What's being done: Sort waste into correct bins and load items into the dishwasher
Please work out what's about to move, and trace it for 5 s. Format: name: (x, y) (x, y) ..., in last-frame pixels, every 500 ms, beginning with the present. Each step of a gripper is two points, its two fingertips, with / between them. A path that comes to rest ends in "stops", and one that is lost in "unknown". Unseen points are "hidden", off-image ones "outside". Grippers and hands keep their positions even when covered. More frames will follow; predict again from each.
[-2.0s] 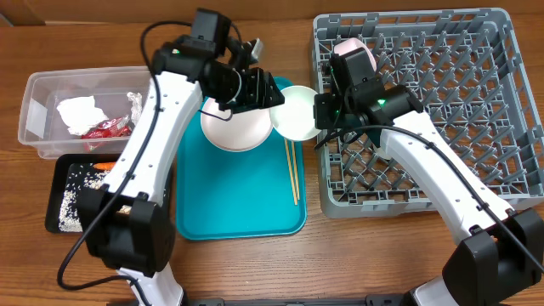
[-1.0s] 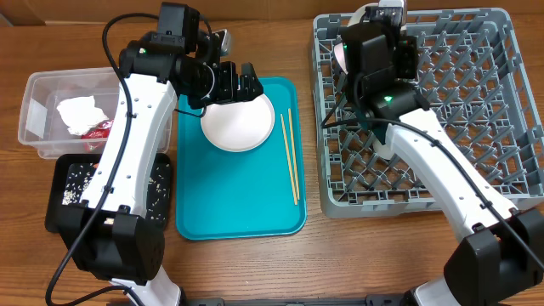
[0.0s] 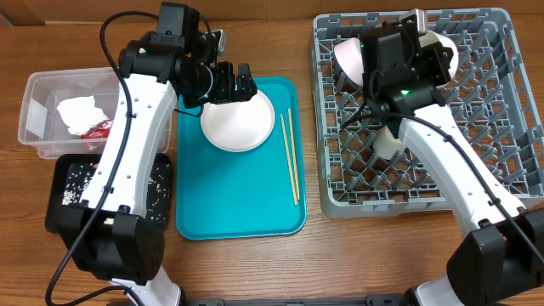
white bowl: (435, 56) (461, 43) (448, 43) (448, 53) (442, 56) (435, 56) (432, 58) (417, 65) (407, 64) stops
robot's right gripper: (448, 57)/(449, 57) (475, 46)/(476, 46) (457, 33)/(457, 33) (452, 38)/(453, 38) (443, 41)/(443, 41) (438, 41)/(438, 41) (435, 42)/(435, 42) (412, 55)/(426, 31) (389, 51)/(408, 19) (390, 51)/(411, 20) (394, 60)/(422, 35)

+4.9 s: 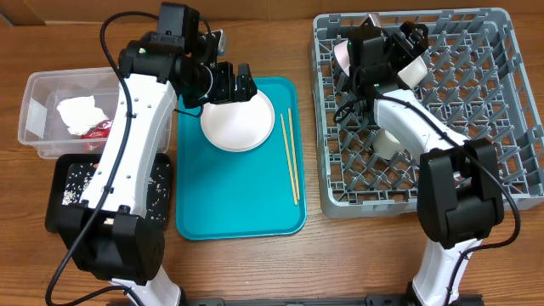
white bowl: (405, 66) (405, 67) (404, 67) (404, 67) hidden (393, 66) stops
robot's right gripper: (395, 57)/(423, 32) (386, 65)/(417, 43) (375, 68)/(409, 46) (386, 55)/(398, 51) (398, 55)/(398, 55) (419, 64)/(419, 64) (413, 52)/(413, 52) (394, 61)/(395, 61) (381, 62)/(383, 61) (374, 67)/(384, 65) (374, 69)/(383, 67)

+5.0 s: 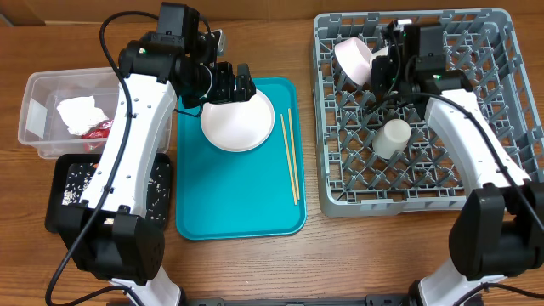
robot's left gripper: (215, 97)/(254, 90) (215, 97)/(254, 90) (215, 97)/(254, 90) (215, 97)/(254, 90) (215, 97)/(254, 90) (215, 94)/(254, 87) (209, 102)/(247, 96) (190, 117)/(226, 110) (201, 139)/(226, 131) (203, 143)/(222, 134) (196, 140)/(230, 124)
robot's right gripper: (374, 68)/(383, 67) (378, 73)/(388, 71) (385, 69)/(400, 67) (376, 70)/(399, 67) (333, 74)/(374, 69) (320, 105)/(356, 105) stops

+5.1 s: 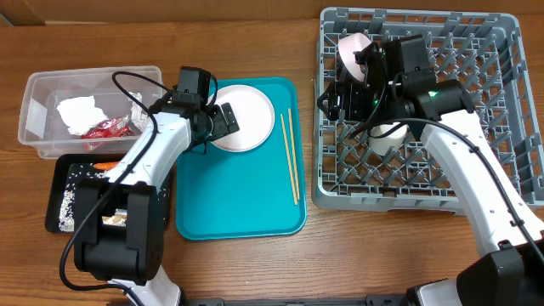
pale pink plate: (237, 118) (237, 118) (237, 118) (237, 118) (237, 118) (240, 119) (246, 125) (254, 107) (272, 106) (280, 109) (280, 109)
robot's left gripper: (195, 139)/(230, 124) (197, 137)/(224, 125) (200, 144)/(223, 133) (204, 141)/(220, 134) (207, 142)/(218, 136) (212, 139)/(213, 138) (211, 137)/(211, 137) (212, 112)/(212, 112) (237, 118)/(237, 118) (243, 118)/(243, 118) (242, 118)/(242, 118)
robot's right gripper: (319, 105)/(355, 106) (319, 105)/(355, 106) (319, 105)/(355, 106) (319, 105)/(355, 106) (319, 105)/(355, 106) (319, 105)/(355, 106) (319, 105)/(355, 105) (319, 105)/(355, 106) (319, 109)/(355, 110) (321, 115)/(341, 116) (308, 114)/(324, 114)

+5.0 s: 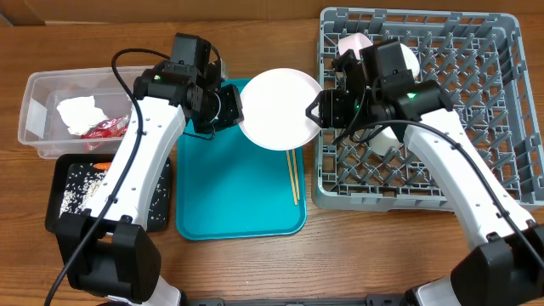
pale pink plate: (280, 109) (282, 109) (283, 108) (292, 96) (364, 32) (463, 36) (456, 47) (445, 59) (439, 75) (439, 92) (436, 93)
robot's left gripper: (242, 118)/(242, 118) (243, 118)/(243, 118) (236, 120)/(250, 114) (233, 109)/(256, 99) (215, 120)/(253, 108) stops
robot's right gripper: (308, 114)/(324, 114) (308, 110)/(321, 109) (316, 108)/(317, 108) (330, 95)/(331, 95) (423, 40)/(423, 40) (518, 57)/(518, 57) (513, 52)/(513, 52) (493, 61)/(493, 61) (484, 79)/(485, 79) (477, 90)/(486, 90) (462, 85)/(476, 86)

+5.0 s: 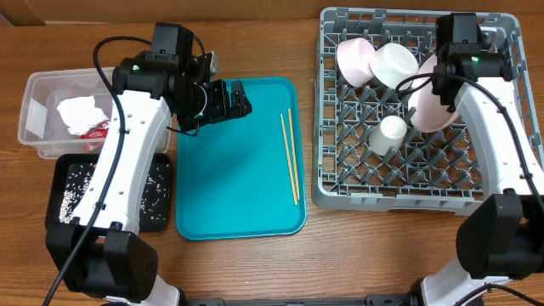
robot's left gripper: (212, 120)/(250, 108) (209, 120)/(248, 108) (208, 120)/(247, 108) (208, 120)/(247, 108) (198, 111)/(236, 97) (111, 103)/(144, 75) (103, 110)/(136, 80) stops
robot's right gripper: (462, 85)/(476, 86) (423, 86)/(456, 90) (435, 64)/(483, 72) (360, 94)/(396, 96) (291, 134)/(320, 125) (248, 151)/(271, 138) (255, 153)/(280, 143) (262, 152)/(281, 144) (256, 159)/(289, 146) (268, 157)/(284, 150) (275, 152)/(283, 149)

